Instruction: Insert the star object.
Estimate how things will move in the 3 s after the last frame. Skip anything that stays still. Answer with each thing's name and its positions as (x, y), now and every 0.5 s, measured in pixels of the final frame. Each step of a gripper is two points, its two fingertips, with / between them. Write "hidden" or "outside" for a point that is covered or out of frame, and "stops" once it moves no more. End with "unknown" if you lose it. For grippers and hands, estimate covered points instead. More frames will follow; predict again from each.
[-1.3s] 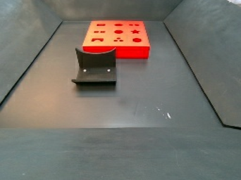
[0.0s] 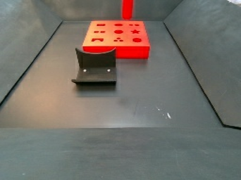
red star peg: (128, 6) (133, 11) (136, 16) (136, 18) (136, 19) (134, 23) (134, 27)
robot gripper: outside (127, 5)/(139, 7) (130, 10)/(142, 11) (130, 12)/(142, 13) (130, 14)/(141, 15) (128, 19)/(139, 20) (129, 24)/(139, 26)

